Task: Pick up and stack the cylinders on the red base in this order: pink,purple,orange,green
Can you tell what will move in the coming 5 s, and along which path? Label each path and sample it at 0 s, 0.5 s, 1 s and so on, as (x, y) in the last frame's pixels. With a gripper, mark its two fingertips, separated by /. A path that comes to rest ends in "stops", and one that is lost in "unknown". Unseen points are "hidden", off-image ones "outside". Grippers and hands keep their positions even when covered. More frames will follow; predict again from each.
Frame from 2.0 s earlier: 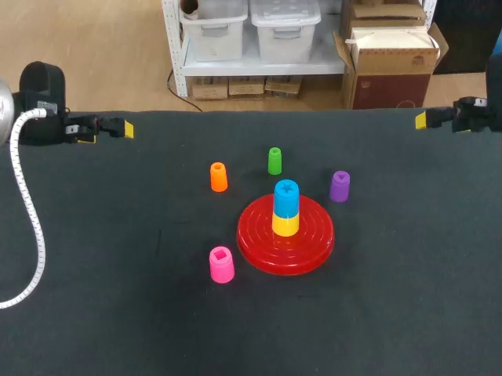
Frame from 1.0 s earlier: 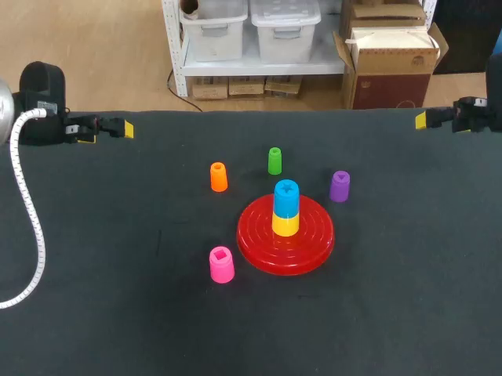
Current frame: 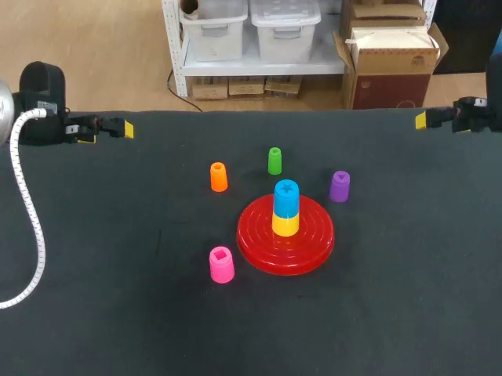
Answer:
robot's left gripper: (93, 137)/(129, 132) (96, 137)/(132, 133) (118, 151)/(144, 167) (131, 150)/(137, 182) (126, 157)/(122, 187) (133, 143)/(133, 177) (134, 148)/(137, 177) stops
robot's right gripper: (419, 124)/(453, 127) (419, 124)/(453, 127) (419, 124)/(453, 127) (419, 124)/(453, 127) (419, 124)/(453, 127) (419, 124)/(453, 127) (419, 124)/(453, 127) (415, 125)/(449, 126) (288, 157)/(319, 141) (223, 239)/(243, 204) (232, 266)/(235, 225)

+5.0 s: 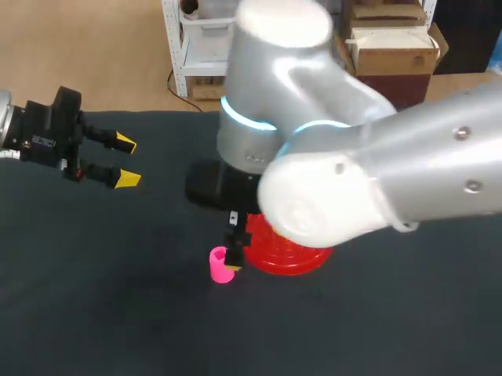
pink cylinder: (222, 265) (222, 265) (222, 265) (218, 235) (246, 186) (281, 164) (284, 176) (286, 186) stops
robot's right gripper: (232, 266)/(235, 225) (224, 276)/(222, 235) (224, 268)/(223, 243) (216, 243)/(218, 227) (255, 166)/(258, 151) (283, 160)/(286, 146) (286, 164)/(290, 150) (286, 182)/(289, 168) (291, 182)/(294, 168) (290, 172)/(299, 141) (307, 117)/(323, 94)

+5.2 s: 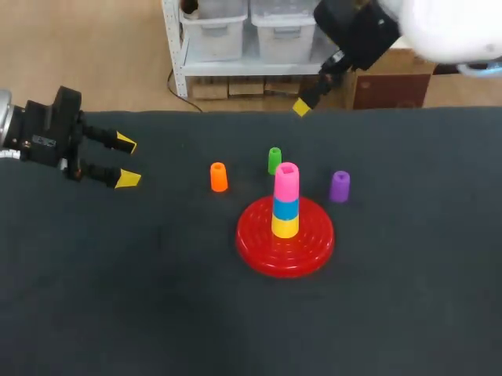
robot's right gripper: (298, 111)/(320, 92) (257, 112)/(292, 100) (276, 120)/(315, 112) (313, 153)/(356, 147) (327, 173)/(372, 172) (326, 174)/(369, 172) (322, 169)/(365, 168) (325, 175)/(368, 171) (325, 185)/(355, 181) (327, 182)/(351, 178) (335, 182)/(352, 179)

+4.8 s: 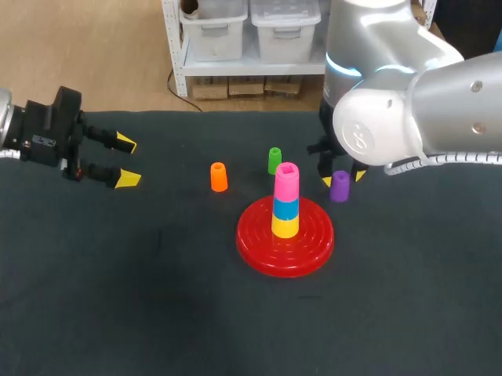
purple cylinder: (340, 186) (325, 164) (300, 125) (299, 131) (285, 134) (292, 153) (290, 160) stops
robot's right gripper: (330, 183)/(353, 179) (321, 158)/(336, 154) (298, 121)/(310, 113) (296, 127)/(303, 117) (282, 133)/(290, 121) (287, 154)/(296, 142) (286, 155)/(294, 143) (280, 157)/(289, 145) (279, 160)/(291, 149) (283, 164)/(296, 154) (282, 162)/(296, 151)

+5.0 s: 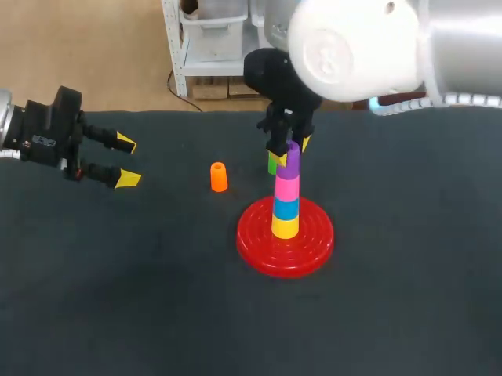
orange cylinder: (219, 177) (219, 177) (219, 177) (219, 177) (219, 177) (219, 177) (219, 177) (219, 177) (219, 178) (217, 163) (240, 107)
robot's right gripper: (282, 162)/(296, 151) (258, 142)/(292, 122) (230, 166)/(258, 142) (213, 169)/(239, 145) (214, 173)/(239, 149) (205, 179)/(231, 154) (204, 182)/(231, 157) (215, 172)/(225, 163) (216, 174)/(223, 166) (214, 158)/(222, 151) (235, 97)/(244, 91)

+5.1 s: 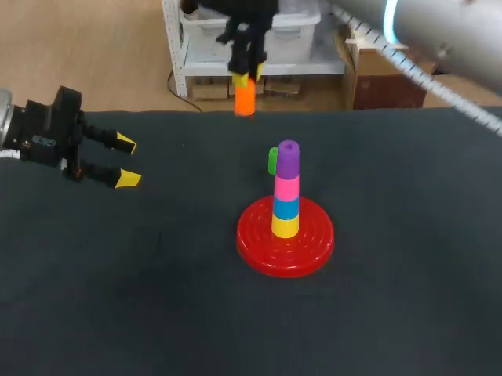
orange cylinder: (245, 96) (279, 93) (289, 115) (285, 128) (288, 128) (290, 133) (291, 137) stops
robot's right gripper: (244, 86)/(253, 80) (276, 83)/(286, 76) (285, 105)/(295, 98) (281, 117)/(292, 111) (286, 118)/(297, 111) (285, 124)/(296, 117) (288, 125)/(298, 118) (290, 137)/(301, 129) (276, 108)/(306, 93) (288, 116)/(320, 96) (270, 145)/(299, 125)

